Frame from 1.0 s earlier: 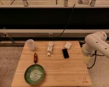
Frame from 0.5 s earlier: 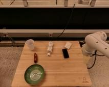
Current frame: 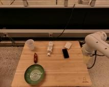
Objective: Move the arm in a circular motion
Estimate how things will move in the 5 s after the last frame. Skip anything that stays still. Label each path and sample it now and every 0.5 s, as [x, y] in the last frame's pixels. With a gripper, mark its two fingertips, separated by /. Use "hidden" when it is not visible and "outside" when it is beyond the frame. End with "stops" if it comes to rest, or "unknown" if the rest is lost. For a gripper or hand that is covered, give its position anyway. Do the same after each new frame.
robot gripper with yellow fingers: [85, 63]/[87, 63] [85, 63]/[87, 63] [82, 58]/[84, 58] [79, 54]/[81, 54] [74, 52]/[76, 51] [66, 52]/[68, 51] [61, 54]/[63, 53] [58, 56]/[59, 56] [58, 60]/[60, 59] [60, 64]/[62, 63] [62, 66]/[64, 65]

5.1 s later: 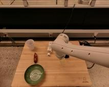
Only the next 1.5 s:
robot gripper with yellow fingers: [63, 66]/[64, 65] [65, 68]/[67, 68] [68, 68]/[70, 68] [72, 69]/[74, 68]

